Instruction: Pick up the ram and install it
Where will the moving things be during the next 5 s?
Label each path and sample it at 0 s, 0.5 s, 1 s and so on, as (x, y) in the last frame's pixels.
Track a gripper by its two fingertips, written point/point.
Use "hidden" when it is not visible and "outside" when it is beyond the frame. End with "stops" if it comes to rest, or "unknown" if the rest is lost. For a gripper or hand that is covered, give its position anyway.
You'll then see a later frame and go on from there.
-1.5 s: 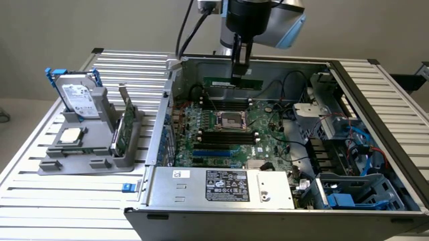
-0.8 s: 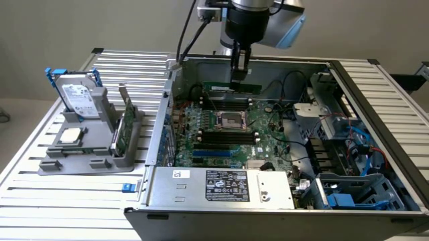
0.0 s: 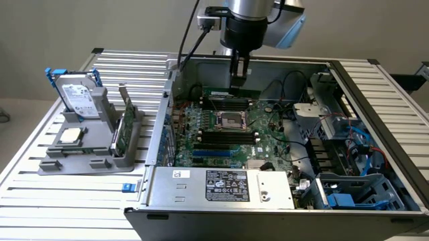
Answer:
green RAM stick: (232, 94) (232, 96) (231, 99) (231, 102) (232, 105) (232, 108) (232, 112) (231, 116) (231, 120) (230, 123) (230, 126)
gripper: (233, 91)/(233, 92) (233, 94)/(233, 95) (233, 97)/(233, 98) (233, 99)/(233, 100) (234, 102)/(234, 103) (234, 106)/(234, 107) (234, 110)/(234, 111) (234, 114)/(234, 115) (233, 118)/(233, 119) (233, 121)/(233, 122) (232, 124)/(232, 125)

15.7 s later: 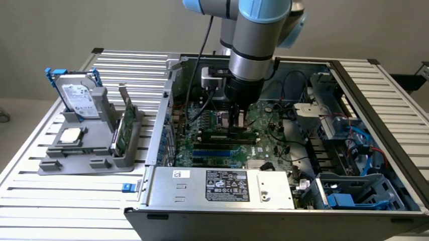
gripper: (231, 135)/(231, 136) (231, 132)/(232, 139) (231, 129)/(232, 137) (231, 124)/(232, 133) (232, 121)/(233, 127) (232, 123)/(232, 124) (232, 123)/(233, 123) (232, 123)/(233, 123) (232, 123)/(233, 123) (232, 123)/(232, 124) (229, 125)/(229, 126)

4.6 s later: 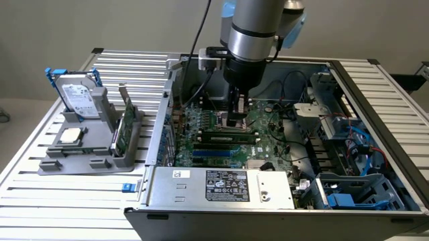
gripper: (231, 124)/(231, 124) (229, 126)/(229, 126) (228, 128)/(228, 129) (228, 131)/(228, 131) stops

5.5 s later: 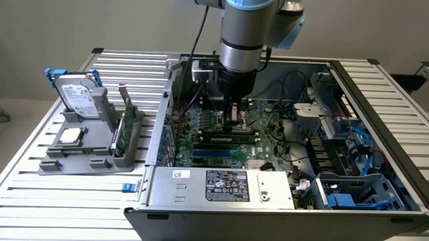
gripper: (227, 131)/(227, 131) (227, 128)/(227, 128) (229, 125)/(229, 125) (232, 121)/(232, 121) stops

